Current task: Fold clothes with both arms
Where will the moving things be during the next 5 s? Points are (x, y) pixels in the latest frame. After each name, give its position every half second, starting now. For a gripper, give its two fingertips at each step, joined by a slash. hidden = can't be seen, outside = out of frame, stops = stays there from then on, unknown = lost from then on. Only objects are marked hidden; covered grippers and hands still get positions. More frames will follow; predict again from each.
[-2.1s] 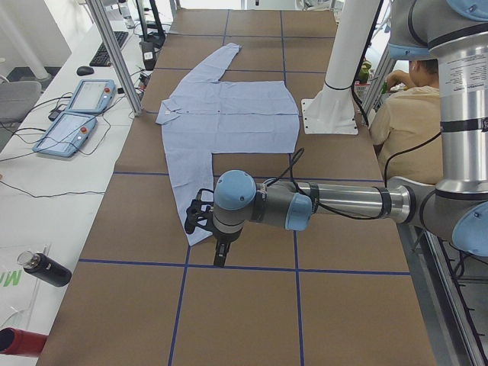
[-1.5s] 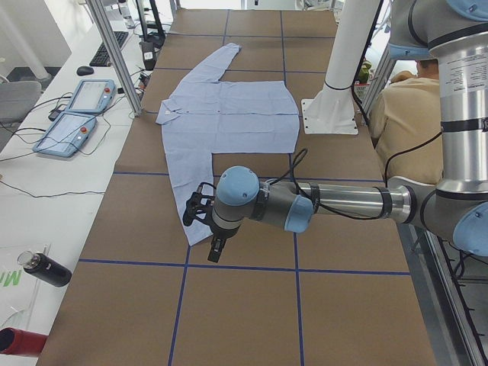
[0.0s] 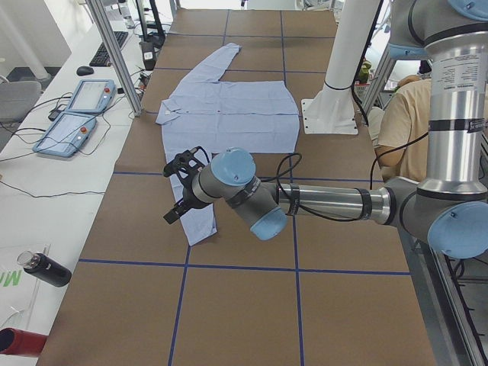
robot's right gripper: (240, 16)/(237, 10) (236, 25)/(234, 21) (236, 39)/(235, 33) (242, 49)/(239, 42) (243, 50)/(239, 43) (242, 51)/(239, 44) (241, 52)/(238, 46) (238, 49)/(237, 47) (235, 44)/(235, 44) stops

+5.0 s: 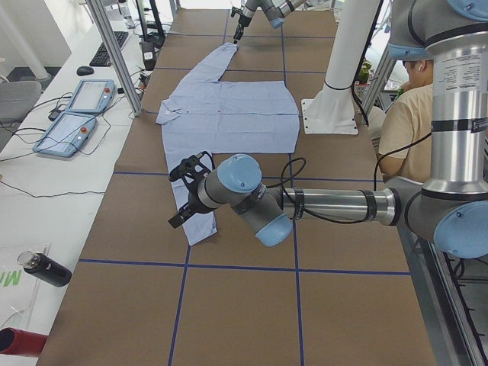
robot's right gripper: (234, 46)/(234, 42) (236, 46)/(235, 43) (236, 47)/(235, 44) (236, 48)/(235, 45) (237, 49)/(235, 44) (238, 50)/(235, 45) (237, 49)/(236, 47) (236, 47)/(236, 47) (228, 44)/(228, 44) (207, 56)/(207, 56) (194, 78)/(194, 78)

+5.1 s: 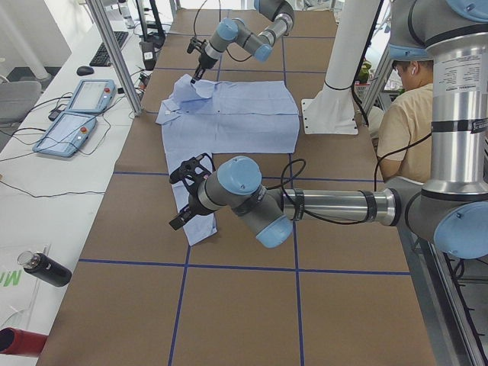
robot's left gripper: (175, 222)/(196, 203) (175, 222)/(196, 203) (175, 222)/(196, 203) (175, 213)/(197, 197) (179, 206)/(196, 187) (182, 214)/(191, 195) (195, 228)/(203, 209) (208, 235)/(215, 216) (209, 235)/(214, 224) (209, 230)/(212, 224) (208, 205)/(208, 204)
robot's right gripper: (193, 82)/(193, 82) (194, 104)/(194, 103) (191, 113)/(197, 104) (193, 95)/(197, 84) (215, 58)/(214, 49) (231, 38)/(228, 31) (236, 34)/(232, 28) stops

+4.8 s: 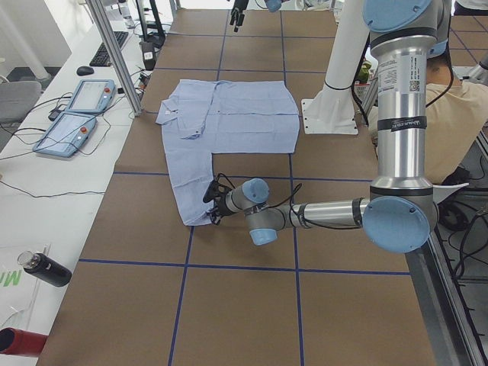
light blue long-sleeved shirt: (218, 129) (219, 126) (220, 123) (220, 119) (221, 117) stops
robot's left gripper: (210, 215)/(210, 214) (198, 174)/(198, 173) (189, 123)/(189, 122) (187, 95)/(188, 94) (195, 85)/(195, 84) (204, 81)/(204, 80) (209, 83)/(211, 74) (215, 87)/(218, 74) (233, 99)/(238, 84) (252, 119)/(255, 103) (284, 145)/(283, 131)
robot's right gripper: (235, 34)/(231, 28) (235, 34)/(231, 28) (234, 35)/(231, 28) (234, 35)/(230, 29) (234, 35)/(230, 29) (234, 35)/(230, 29) (234, 35)/(230, 29) (232, 38)/(231, 34) (245, 47)/(245, 44) (266, 61)/(267, 54) (275, 66)/(275, 59)

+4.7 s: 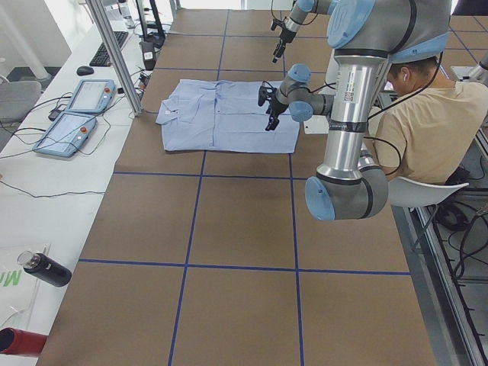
robot's left gripper: (265, 129)/(266, 114) (288, 150)/(287, 136) (290, 153)/(289, 144) (292, 153)/(291, 146) (292, 154)/(291, 147) (292, 153)/(292, 150) (293, 148)/(293, 148) stops
robot's right gripper: (273, 64)/(273, 57) (275, 67)/(275, 60) (275, 67)/(275, 60) (275, 67)/(275, 61) (275, 67)/(275, 61) (275, 68)/(276, 61) (275, 70)/(275, 63) (274, 75)/(274, 68) (274, 75)/(275, 69) (279, 77)/(279, 74) (282, 81)/(283, 78)

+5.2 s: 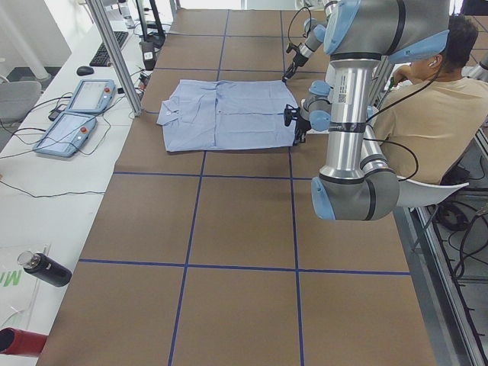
light blue long-sleeved shirt: (226, 115) (226, 115) (226, 115) (228, 113) (234, 110) (240, 106) (237, 107) (232, 109) (226, 112) stops
robot's left gripper: (294, 145)/(294, 145) (294, 145)/(294, 145) (294, 145)/(294, 145) (295, 142)/(295, 142) (297, 118)/(297, 118) (305, 90)/(305, 90) (268, 93)/(268, 93) (223, 119)/(224, 119) (207, 129)/(207, 129) (199, 137)/(199, 136) (192, 140)/(198, 133)
robot's right gripper: (282, 83)/(283, 80) (281, 84)/(282, 81) (281, 83)/(281, 82) (279, 82)/(279, 82) (278, 63)/(278, 63) (288, 37)/(288, 37) (266, 47)/(266, 47) (232, 58)/(232, 58) (209, 56)/(209, 56) (201, 73)/(201, 73) (202, 82)/(204, 75)

